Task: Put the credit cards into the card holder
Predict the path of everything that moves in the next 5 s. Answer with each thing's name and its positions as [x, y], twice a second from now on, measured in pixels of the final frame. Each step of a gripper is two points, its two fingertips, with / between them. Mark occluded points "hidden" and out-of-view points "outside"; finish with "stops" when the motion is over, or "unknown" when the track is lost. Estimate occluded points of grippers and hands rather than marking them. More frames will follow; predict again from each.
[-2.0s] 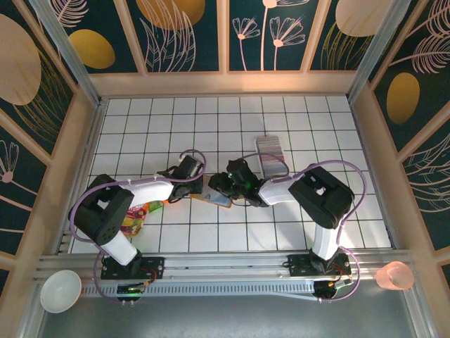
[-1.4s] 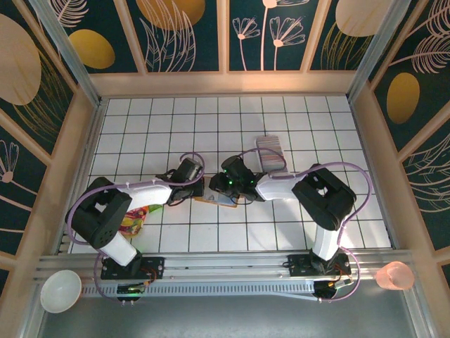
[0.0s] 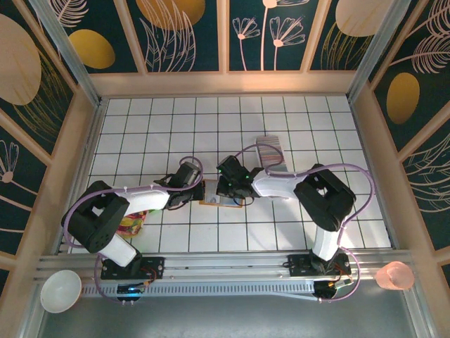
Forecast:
robot's left gripper: [201, 191]/[201, 191] [200, 192]/[200, 192] [199, 194]/[199, 194] [194, 196]/[198, 196] [197, 196]/[201, 195] [196, 201]/[200, 201] [195, 203]/[199, 203] stops
robot's right gripper: [223, 191]/[223, 191] [219, 191]/[219, 191] [219, 190]/[219, 190] [226, 188]/[232, 190] [227, 199]/[233, 201] [227, 202]/[235, 205] [225, 201]/[234, 204] [220, 200]/[229, 202] [216, 198]/[224, 200] [210, 195]/[217, 198] [209, 195]/[217, 198]

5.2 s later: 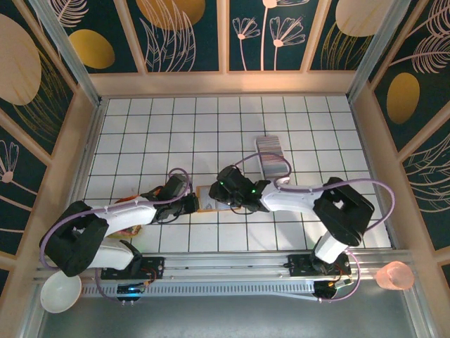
robot's left gripper: [195, 204]/[197, 204] [195, 204]/[197, 204] [195, 204]/[197, 204] [195, 204]/[196, 204] [194, 205]/[195, 205] [191, 205]/[193, 205] [186, 200]/[188, 200] [181, 203]/[183, 202] [184, 195]/[188, 194] [190, 192]/[194, 191] [193, 191]/[197, 190]
robot's right gripper: [213, 192]/[222, 195] [222, 195]/[233, 199] [222, 199]/[232, 202] [213, 196]/[223, 200] [207, 195]/[216, 199] [204, 195]/[212, 199] [196, 192]/[205, 196] [179, 179]/[188, 183] [221, 126]/[233, 124] [254, 168]/[260, 147] [283, 187]/[281, 167]

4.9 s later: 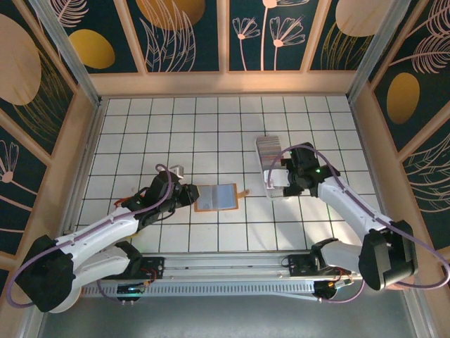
robot's left gripper: [193, 192]/[197, 190] [191, 195]/[196, 193] [192, 195]/[196, 194] [192, 194]/[196, 193] [192, 195]/[196, 194] [192, 197]/[196, 196] [193, 198]/[196, 197] stops
robot's right gripper: [284, 187]/[283, 167] [279, 183]/[276, 167] [276, 183]/[272, 166] [276, 184]/[272, 168] [277, 182]/[273, 169] [277, 180]/[274, 171] [277, 180]/[275, 172] [277, 179]/[275, 173] [277, 179]/[275, 171] stops

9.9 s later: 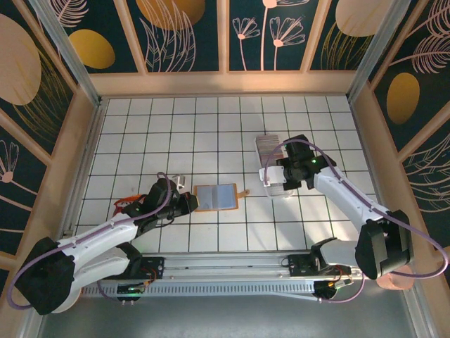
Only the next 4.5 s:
robot's right gripper: [278, 176]/[278, 176] [280, 182]/[280, 182] [280, 188]/[280, 188] [279, 190]/[278, 185] [277, 189]/[276, 183] [275, 185]/[274, 178] [276, 181]/[273, 172] [277, 184]/[273, 167] [277, 185]/[271, 163] [276, 181]/[272, 165]

